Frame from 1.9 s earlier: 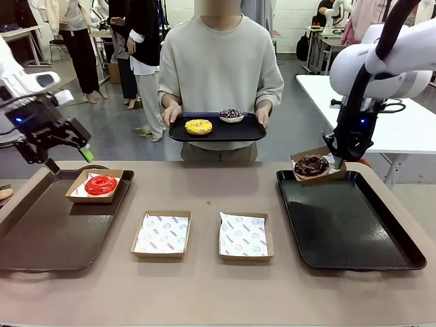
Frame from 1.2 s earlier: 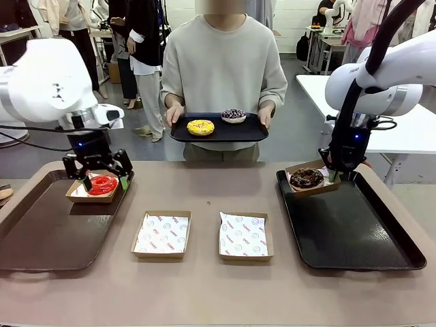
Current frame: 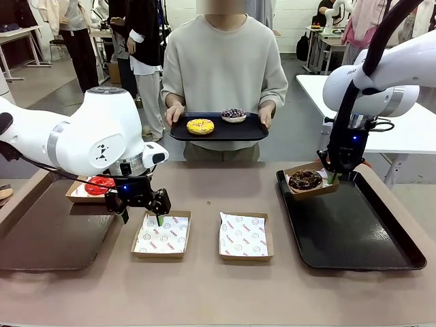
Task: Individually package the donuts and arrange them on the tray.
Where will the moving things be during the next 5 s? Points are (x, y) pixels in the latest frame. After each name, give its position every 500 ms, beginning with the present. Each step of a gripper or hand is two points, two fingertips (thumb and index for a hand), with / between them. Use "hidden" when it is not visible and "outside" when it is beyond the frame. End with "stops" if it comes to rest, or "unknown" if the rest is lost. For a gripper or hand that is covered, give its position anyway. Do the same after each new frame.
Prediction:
chocolate donut: (305, 181) (305, 181) (304, 182) (301, 184) (298, 185) (298, 186) (299, 189) stops
paper-lined cardboard box: (311, 181) (311, 181) (310, 181) (307, 183) (304, 185) (304, 185) (305, 188) stops
paper-lined cardboard box: (163, 235) (163, 235) (163, 235) (163, 235) (163, 235) (163, 235) (163, 235) (163, 235) (163, 235) (169, 222) (171, 203)
hand on the left: (174, 121)/(170, 127) (175, 121)/(171, 126) (175, 121)/(171, 126) (174, 122)/(170, 127) (174, 123)/(170, 127) (174, 123)/(170, 127) (174, 123)/(170, 127) (174, 122)/(170, 126) (174, 121)/(170, 125) (174, 121)/(170, 125) (180, 118)/(180, 121)
robot's left gripper: (161, 224)/(128, 222) (160, 224)/(128, 222) (161, 224)/(128, 222) (163, 224)/(130, 225) (159, 230)/(126, 230) (158, 233)/(126, 232) (146, 235)/(140, 235) (147, 236)/(139, 236) (144, 235)/(144, 235) (148, 226)/(147, 226) (145, 175)/(145, 176)
robot's right gripper: (332, 182)/(331, 182) (332, 182)/(331, 182) (331, 183)/(331, 183) (327, 186)/(326, 185) (324, 188)/(323, 188) (324, 189)/(323, 189) (332, 188)/(314, 186) (336, 188)/(312, 185) (335, 187)/(308, 183) (334, 183)/(309, 175) (381, 184)/(370, 166)

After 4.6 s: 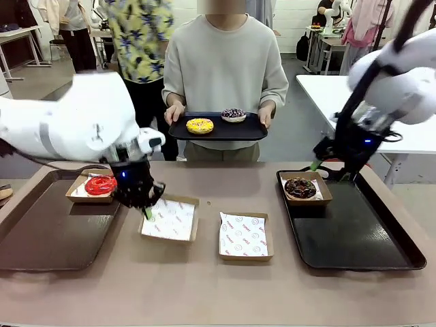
paper-lined cardboard box: (170, 219) (171, 199) (172, 179) (173, 159) stops
yellow sprinkled donut: (200, 126) (198, 126) (197, 126) (196, 125) (198, 121) (194, 131) (188, 146) (184, 156) (182, 160) stops
dark purple drizzled donut: (234, 115) (233, 115) (231, 115) (230, 114) (231, 114) (232, 115) (232, 115) (231, 116) (229, 116) (227, 117) (224, 118)
small black serving tray: (218, 127) (217, 126) (215, 126) (214, 125) (214, 125) (215, 126) (216, 126) (215, 127) (214, 128) (212, 128) (209, 129)
hand on the left: (174, 121)/(170, 125) (182, 117)/(182, 120) (189, 114)/(193, 114) (196, 111)/(205, 109) (204, 116)/(211, 119) (202, 127)/(209, 132) (196, 130)/(205, 134) (191, 122)/(199, 123) (179, 117)/(184, 117) (174, 117)/(176, 121) (170, 117)/(168, 124)
hand on the right: (262, 123)/(266, 127) (261, 123)/(265, 128) (260, 123)/(264, 128) (259, 123)/(263, 128) (259, 123)/(263, 128) (260, 124)/(264, 128) (260, 124)/(265, 128) (259, 124)/(264, 129) (258, 125)/(263, 129) (256, 125)/(261, 129) (254, 126)/(258, 130)
robot's left gripper: (149, 218)/(148, 218) (144, 168)/(143, 169) (148, 160)/(148, 160) (152, 156)/(151, 156) (157, 154)/(157, 154) stops
robot's right gripper: (337, 180)/(314, 170) (394, 190)/(385, 170) (434, 194)/outside (434, 195)/outside stops

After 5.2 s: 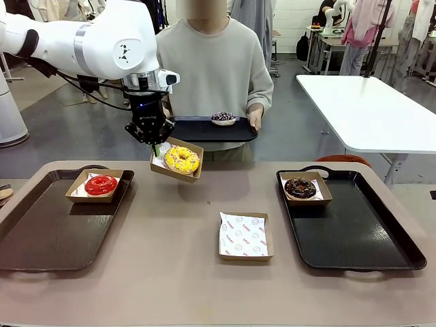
paper-lined cardboard box: (176, 159) (140, 162) (105, 173) (79, 190) (75, 195) (75, 196) (70, 197) (55, 203) (37, 211) (36, 220) (33, 223)
yellow sprinkled donut: (182, 160) (146, 163) (112, 175) (87, 192) (83, 197) (82, 199) (79, 200) (63, 205) (45, 213) (44, 221) (41, 225)
dark purple drizzled donut: (223, 119) (229, 117) (232, 116) stops
small black serving tray: (208, 129) (213, 128) (216, 127) stops
hand on the left: (168, 117)/(164, 126) (169, 121)/(165, 126) (171, 123)/(167, 127) stops
hand on the right: (253, 126)/(258, 130) (257, 125)/(262, 129) (261, 125)/(266, 129) stops
robot's left gripper: (157, 154)/(156, 154) (126, 149)/(126, 149) (79, 173)/(78, 173) (56, 188)/(56, 188) (53, 195)/(53, 195) (54, 194)/(53, 195) (52, 195)/(52, 195) (29, 203)/(28, 203) (15, 212)/(14, 212) (15, 220)/(15, 220) (13, 224)/(13, 224)
robot's right gripper: (432, 195)/outside (403, 182)/(399, 158) (350, 172)/(329, 156) (307, 191)/(278, 182) (297, 202)/(268, 194) (298, 200)/(269, 192) (298, 202)/(268, 195) (284, 215)/(251, 212) (282, 225)/(248, 222) (282, 236)/(249, 232) (282, 239)/(249, 234)

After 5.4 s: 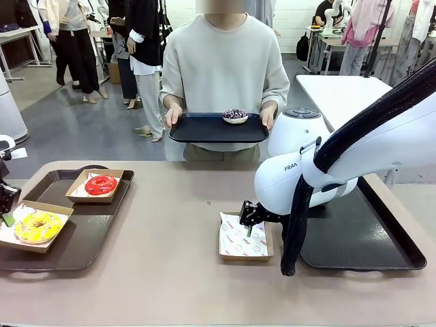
paper-lined cardboard box: (245, 236) (245, 236) (241, 235) (238, 232) (234, 187) (229, 155) (228, 143) (228, 140) stops
dark purple drizzled donut: (235, 117) (235, 116) (235, 116) (236, 115) (234, 115) (232, 114) (231, 113) (230, 114) (228, 121) (225, 128) (224, 134)
hand on the left: (173, 123)/(169, 128) (173, 123)/(169, 128) (174, 122)/(170, 127) (175, 122)/(171, 127) (174, 120)/(170, 126) (176, 116)/(179, 113) (208, 110)/(218, 104) (229, 115)/(239, 113) (229, 119)/(237, 122) (229, 121)/(235, 130) (211, 120)/(216, 123)
robot's left gripper: (18, 224)/(0, 226) (19, 221)/outside (20, 220)/outside (21, 210)/outside outside outside outside stops
robot's right gripper: (274, 240)/(256, 238) (269, 240)/(260, 239) (265, 239)/(265, 239) (261, 230)/(260, 230) (257, 186)/(256, 186) (254, 146)/(254, 146) (247, 142)/(247, 142) (246, 139)/(246, 139) stops

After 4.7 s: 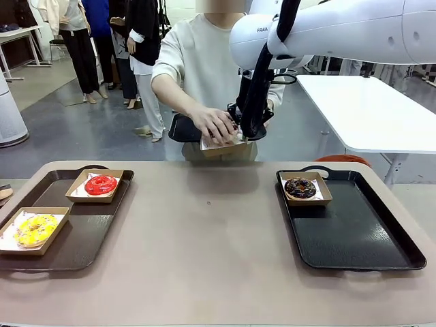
paper-lined cardboard box: (227, 139) (227, 139) (230, 140) (269, 153) (312, 189) (319, 209) (319, 209) (322, 209) (333, 213) (341, 222) (342, 229)
dark purple drizzled donut: (223, 131) (225, 136) (228, 138) (267, 152) (307, 189) (313, 208) (313, 208) (315, 209) (328, 214) (336, 223) (337, 230)
small black serving tray: (217, 127) (216, 128) (212, 128) (206, 129) (206, 129) (213, 125) (248, 118) (283, 110) (307, 107) (335, 106) (354, 110)
hand on the left: (230, 121)/(234, 134) (199, 119)/(205, 116) (174, 122)/(173, 120) (163, 124)/(157, 128) (162, 125)/(156, 128) (168, 120)/(163, 125) (205, 117)/(202, 125) (253, 113)/(250, 121) (300, 113)/(298, 120) (344, 119)/(339, 125) (367, 121)/(362, 129)
hand on the right: (262, 123)/(266, 127) (261, 124)/(265, 128) (257, 125)/(261, 128) (251, 125)/(256, 129) (251, 125)/(256, 130) (256, 121)/(261, 125) (279, 109)/(287, 111) (299, 98)/(311, 99) (305, 93)/(317, 94) (313, 93)/(327, 92) (324, 97)/(336, 99)
robot's right gripper: (246, 137)/(245, 137) (246, 137)/(245, 137) (247, 137)/(246, 137) (299, 148)/(299, 148) (342, 190)/(341, 190) (345, 207)/(344, 207) (344, 207)/(344, 207) (346, 207)/(346, 207) (358, 210)/(358, 210) (366, 220)/(365, 220) (382, 223)/(352, 221)

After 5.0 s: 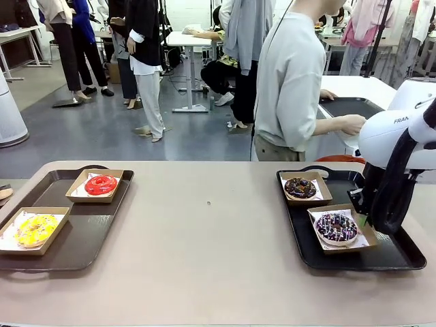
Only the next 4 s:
small black serving tray: (354, 110) (369, 117) (371, 121) stops
hand on the left: (367, 121)/(362, 129) (375, 125)/(372, 134) (381, 129)/(379, 136) (384, 129)/(381, 136) stops
hand on the right: (324, 97)/(336, 99) (347, 105)/(355, 103) stops
robot's right gripper: (382, 223)/(352, 221) (380, 226)/(354, 224) (384, 219)/(349, 215) (397, 194)/(378, 173) (431, 193)/(431, 160) (427, 216)/(430, 186) stops

